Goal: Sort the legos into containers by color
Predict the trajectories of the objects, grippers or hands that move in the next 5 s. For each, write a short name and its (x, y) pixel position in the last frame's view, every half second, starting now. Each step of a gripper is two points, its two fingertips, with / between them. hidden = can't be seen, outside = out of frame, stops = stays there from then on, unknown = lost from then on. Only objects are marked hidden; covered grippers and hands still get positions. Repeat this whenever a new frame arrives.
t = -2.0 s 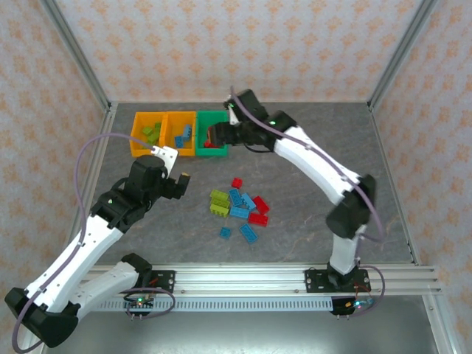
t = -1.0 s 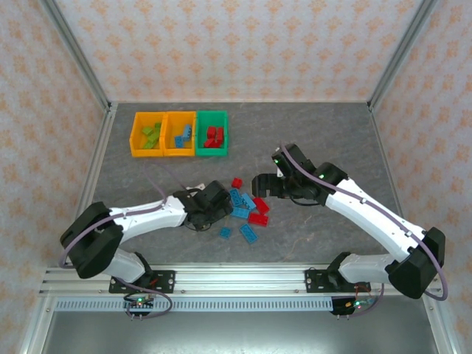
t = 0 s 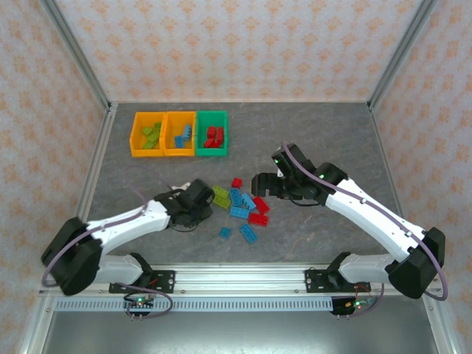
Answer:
long red lego brick: (260, 205) (260, 205) (260, 205) (260, 205) (260, 205) (258, 206) (251, 195) (229, 144) (221, 132) (216, 130) (214, 129)
long blue lego brick: (248, 201) (248, 201) (248, 201) (248, 201) (247, 201) (245, 199) (245, 192) stops
robot's left gripper: (201, 214)/(205, 211) (163, 147)/(167, 144) (141, 133)/(152, 123) (171, 131)/(187, 124) (198, 176)/(212, 189) (197, 183)/(212, 200) (196, 183)/(211, 201) (168, 172)/(191, 186) (153, 168)/(178, 179) (151, 168)/(176, 179) (174, 188)/(195, 182)
robot's right gripper: (256, 188)/(281, 189) (255, 185)/(279, 188) (262, 186)/(286, 189) (265, 187)/(291, 191) (259, 196)/(275, 197) (255, 209)/(270, 209) (256, 205)/(260, 205) (237, 152)/(241, 152) (203, 127)/(210, 127) (210, 128)/(221, 127) (258, 178)/(281, 174)

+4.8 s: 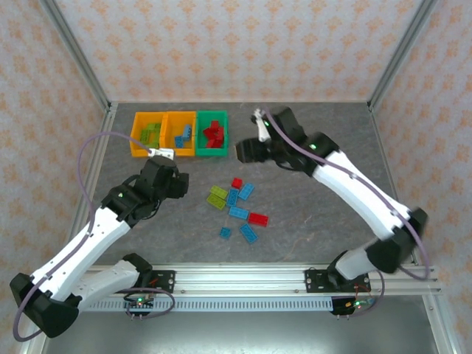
lime green lego brick: (216, 201) (216, 201) (217, 203) hidden hidden (151, 129) hidden hidden (151, 128) stops
robot's left gripper: (157, 174)/(181, 176) (199, 207)/(217, 197) (209, 206)/(224, 198) (205, 211)/(212, 207) (174, 173)/(180, 168) (143, 123)/(148, 118) (138, 130)/(150, 120) (185, 156)/(201, 156) (190, 179)/(207, 190) (182, 178)/(201, 190) (180, 178)/(200, 189)
robot's right gripper: (240, 150)/(257, 146) (265, 188)/(292, 185) (265, 186)/(292, 184) (264, 186)/(290, 185) (250, 191)/(274, 193) (253, 190)/(277, 193) (256, 189)/(280, 193) (254, 185)/(280, 192) (239, 180)/(258, 187) (231, 179)/(243, 182) (230, 179)/(241, 181)

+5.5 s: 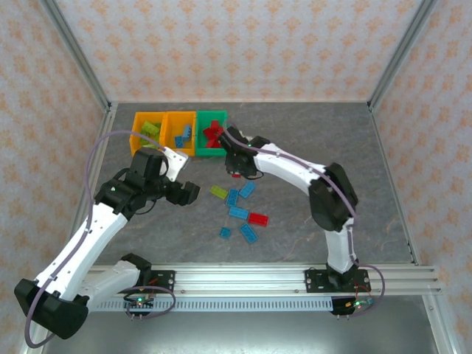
lime green lego brick: (218, 192) (218, 192) (218, 192) (218, 192) hidden hidden hidden hidden hidden (147, 137) (147, 136)
small red lego brick: (236, 173) hidden (211, 136) stops
robot's left gripper: (176, 176)/(197, 188) (168, 174)/(191, 185) (168, 175)/(191, 186) (178, 186)/(200, 178) (211, 203)/(230, 193) (209, 199)/(226, 189) (210, 199)/(216, 196) (175, 155)/(181, 151) (141, 120)/(146, 115) (139, 132)/(150, 119) (165, 137)/(183, 131)
robot's right gripper: (235, 168)/(241, 169) (214, 124)/(220, 123) (200, 122)/(217, 119) (239, 156)/(260, 153) (260, 186)/(284, 186) (263, 188)/(288, 188) (253, 197)/(277, 197) (246, 198)/(270, 199) (251, 194)/(275, 195) (257, 192)/(282, 196) (259, 196)/(285, 201)

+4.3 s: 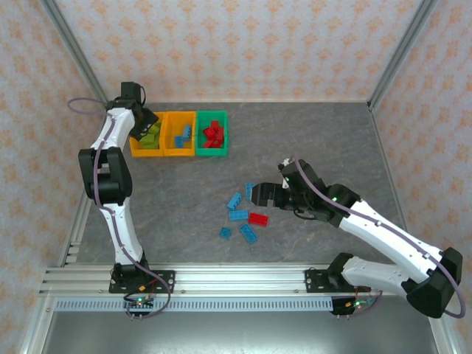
long red lego brick: (258, 219) (258, 219) (258, 219) (258, 219) (258, 219) (239, 184) (220, 150) (213, 135) stops
robot's left gripper: (141, 134)/(151, 122) (155, 119)/(169, 107) (199, 174)/(219, 180) (201, 199)/(222, 210) (189, 190)/(213, 203) (173, 184)/(199, 197) (151, 180)/(180, 189) (142, 179)/(173, 185) (144, 184)/(173, 182) (210, 197)/(231, 202) (230, 198)/(240, 201)
robot's right gripper: (255, 194)/(280, 197) (261, 191)/(287, 197) (256, 202)/(282, 208) (248, 213)/(272, 220) (253, 214)/(267, 218) (237, 167)/(252, 171) (207, 124)/(223, 125) (199, 121)/(222, 122) (242, 156)/(267, 153) (266, 199)/(291, 197) (262, 197)/(288, 197)

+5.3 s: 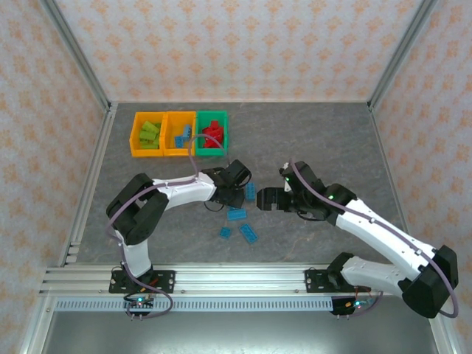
long blue lego brick: (250, 191) (250, 191) (250, 191) (250, 191) hidden hidden hidden hidden (181, 133) hidden (181, 133)
robot's left gripper: (233, 198)/(237, 200) (188, 150)/(193, 149) (170, 119)/(182, 116) (186, 132)/(199, 129) (238, 183)/(255, 184) (241, 191)/(256, 193) (241, 187)/(248, 188) (185, 135)/(192, 133) (173, 127)/(187, 125) (200, 148)/(215, 147) (218, 213)/(240, 212)
robot's right gripper: (261, 200)/(286, 200) (260, 201)/(284, 202) (261, 198)/(286, 201) (266, 193)/(291, 198) (272, 191)/(298, 197) (275, 193)/(301, 200) (270, 196)/(295, 203) stops

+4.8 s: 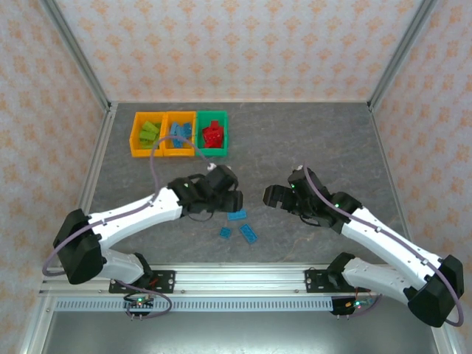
long blue lego brick: (237, 215) hidden hidden hidden hidden (179, 129) hidden (179, 128) (179, 128) (179, 128) hidden
robot's left gripper: (221, 199)/(238, 200) (220, 217)/(246, 214) (225, 216)/(242, 215) (218, 199)/(233, 196) (173, 128)/(186, 121) (174, 125)/(192, 116) (175, 140)/(195, 129) (212, 212)/(232, 218) (215, 229)/(232, 237) (219, 224)/(226, 227) (174, 143)/(181, 141)
robot's right gripper: (269, 195)/(293, 202) (270, 194)/(295, 201) (272, 195)/(297, 202) (270, 219)/(293, 221) (268, 215)/(291, 217) (270, 211)/(293, 215) (272, 208)/(297, 213) (271, 202)/(296, 208) stops

